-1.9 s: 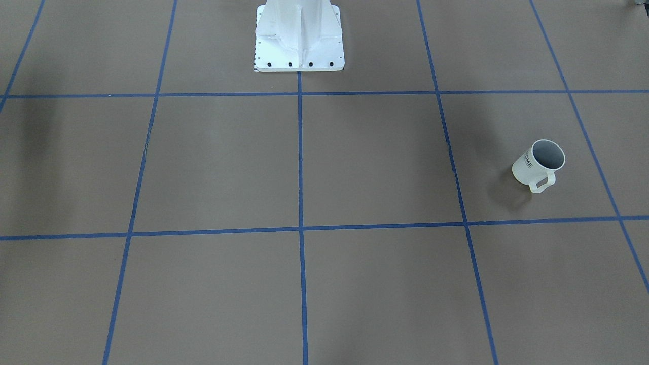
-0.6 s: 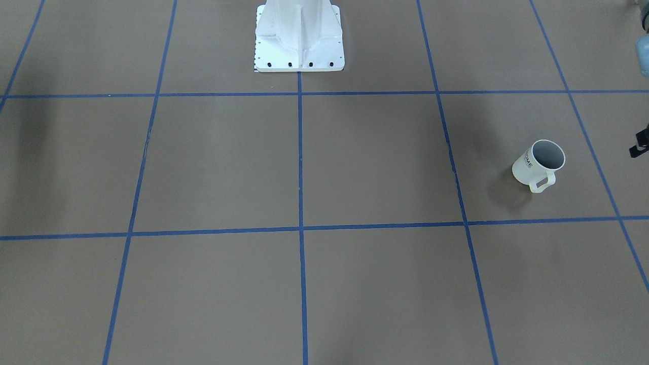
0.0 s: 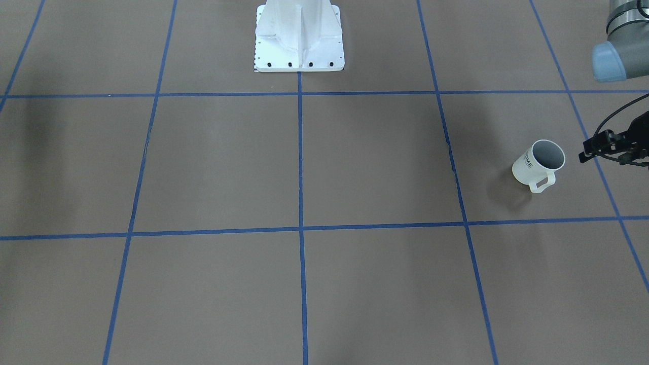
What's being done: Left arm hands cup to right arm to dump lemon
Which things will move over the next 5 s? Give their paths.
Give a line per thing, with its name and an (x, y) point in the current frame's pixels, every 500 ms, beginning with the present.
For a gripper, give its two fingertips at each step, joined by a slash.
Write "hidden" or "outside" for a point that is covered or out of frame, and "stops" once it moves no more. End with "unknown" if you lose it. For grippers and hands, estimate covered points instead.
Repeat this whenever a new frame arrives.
white mug: (538, 165) (538, 165) (538, 165) (536, 165) (535, 164) (502, 165) (457, 167) (411, 169) (340, 167) (294, 161) (262, 154)
yellow-green lemon: hidden hidden hidden hidden hidden hidden hidden hidden (316, 169) (294, 164) (261, 157)
robot's left gripper: (618, 162)/(581, 159) (598, 159)/(562, 154) (584, 155)/(550, 150) (575, 156)/(545, 152) (562, 157)/(552, 156) (546, 160)/(545, 160) (512, 166)/(511, 166) (439, 159)/(438, 159) (360, 152)/(359, 152) (305, 147)/(303, 147) (279, 136)/(277, 136)
robot's right gripper: outside outside outside outside outside outside outside outside outside (8, 197)/outside (61, 205)/(15, 230)

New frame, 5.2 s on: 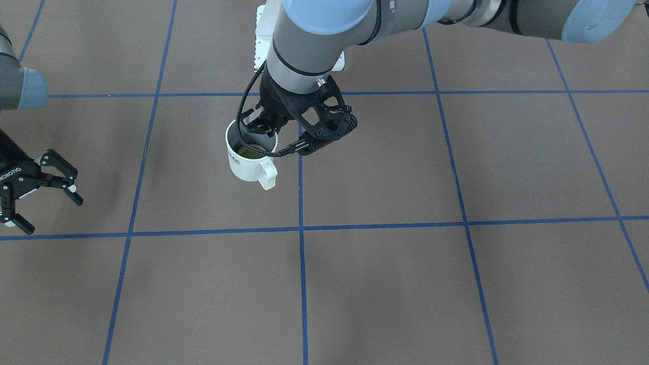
white mug: (251, 152) (242, 149) (238, 146) (249, 142) (257, 146) (263, 154) (264, 152) (264, 151) (264, 148) (263, 143) (262, 140)
yellow-green lemon: (250, 155) (243, 152) (240, 148) (251, 145) (259, 148) (264, 156) (266, 153) (268, 151) (268, 147) (267, 143) (266, 140)
robot's left gripper: (272, 132)/(270, 132) (255, 127)/(254, 128) (254, 121)/(252, 122) (264, 111)/(262, 112) (275, 121)/(273, 122) (278, 128)/(277, 129) (280, 127)/(279, 128) (280, 125)/(278, 127) (278, 123)/(277, 125) (277, 120)/(275, 121) (276, 117)/(274, 119)
robot's right gripper: (76, 206)/(30, 232) (142, 200)/(100, 227) (208, 183)/(168, 206) (240, 169)/(201, 190) (263, 157)/(223, 178) (268, 152)/(228, 171) (279, 144)/(237, 164) (282, 141)/(240, 161) stops

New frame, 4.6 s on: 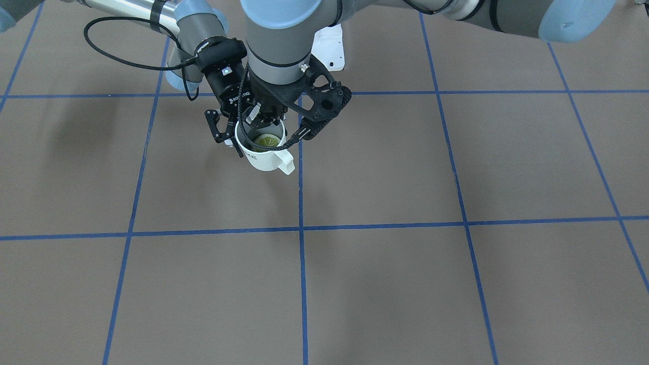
white mug: (263, 142) (262, 140) (261, 138) (260, 137) (261, 136) (200, 146) (139, 157) (76, 165) (18, 154) hidden hidden
robot's left gripper: (276, 119)/(275, 120) (275, 117)/(274, 118) (273, 115)/(272, 116) (272, 113)/(271, 114) (276, 98)/(260, 111) (296, 83)/(256, 112) (306, 92)/(267, 122) (309, 98)/(271, 128) (312, 107)/(275, 137) stops
robot's right gripper: (284, 139)/(241, 159) (284, 139)/(241, 159) (284, 138)/(241, 158) (283, 139)/(243, 158) (283, 139)/(245, 157) (267, 137)/(230, 156) (202, 157)/(161, 174) (108, 173)/(65, 187) (28, 153)/outside outside outside

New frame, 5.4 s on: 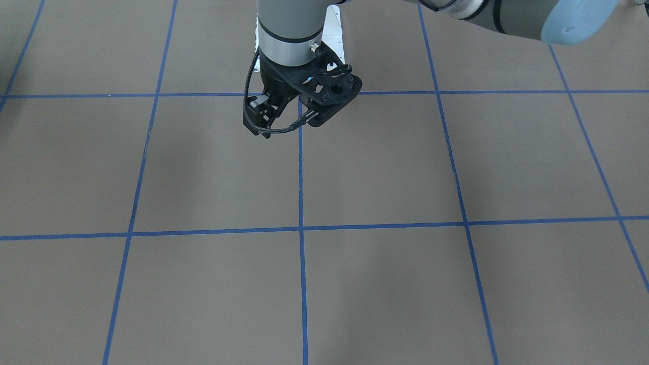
robot's left gripper: (304, 106)/(267, 133) (302, 106)/(265, 133) (301, 105)/(262, 133) (296, 103)/(255, 129) (291, 100)/(247, 125) (286, 97)/(240, 121) (287, 98)/(239, 121) (287, 99)/(240, 122) (289, 102)/(241, 125) (297, 111)/(248, 133) (296, 115)/(245, 136)
robot's right gripper: outside outside outside outside outside outside outside outside outside outside (7, 207)/(13, 223)

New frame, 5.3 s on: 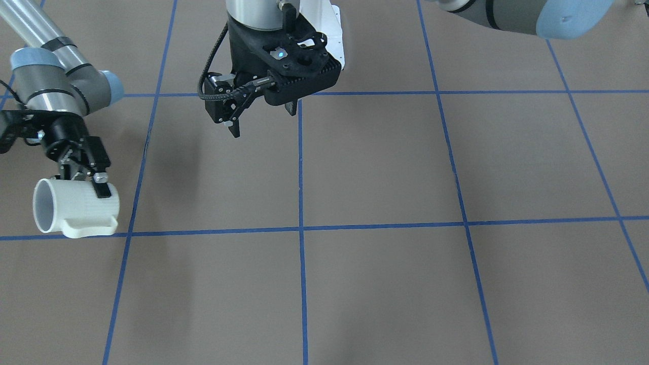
white mug: (76, 208) (162, 184) (227, 164) (236, 154) (245, 144) (252, 135) (255, 130) (258, 124) stops
robot's left gripper: (289, 113)/(238, 132) (285, 102)/(236, 122) (273, 81)/(224, 105) (268, 82)/(219, 104) (293, 91)/(248, 105) (294, 96)/(253, 108) (292, 104)/(260, 115) (290, 106)/(263, 115) (288, 104)/(264, 113) (285, 100)/(262, 109) (283, 101)/(265, 107)
robot's right gripper: (97, 203)/(79, 223) (205, 191)/(169, 209) (258, 170)/(218, 183) (268, 158)/(226, 170) (271, 153)/(229, 165) (274, 144)/(234, 156) (279, 130)/(239, 141) stops

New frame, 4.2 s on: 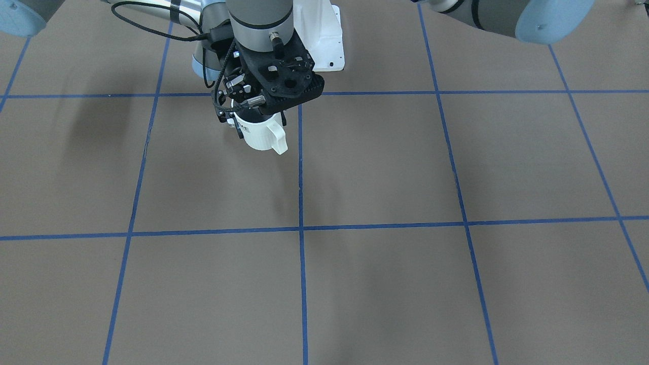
white mug: (259, 123) (256, 123) (254, 123) (252, 120) (250, 115) (257, 112) (327, 119) (392, 130) (454, 141) (499, 150) (518, 154)
robot's left gripper: (287, 102)/(263, 110) (285, 100)/(263, 108) (282, 101)/(266, 107) (277, 103)/(270, 105) (271, 98)/(270, 99) (270, 89)/(268, 89) (337, 101)/(335, 101) (426, 113)/(425, 113) (490, 128)/(489, 128) (523, 145)/(522, 145) (548, 156)/(547, 156)
robot's right gripper: (282, 128)/(241, 139) (280, 129)/(240, 140) (279, 130)/(238, 141) (278, 130)/(237, 141) (278, 129)/(232, 141) (276, 129)/(232, 141) (253, 149)/(210, 162) (212, 205)/(167, 218) (106, 252)/(55, 269) (6, 242)/outside outside

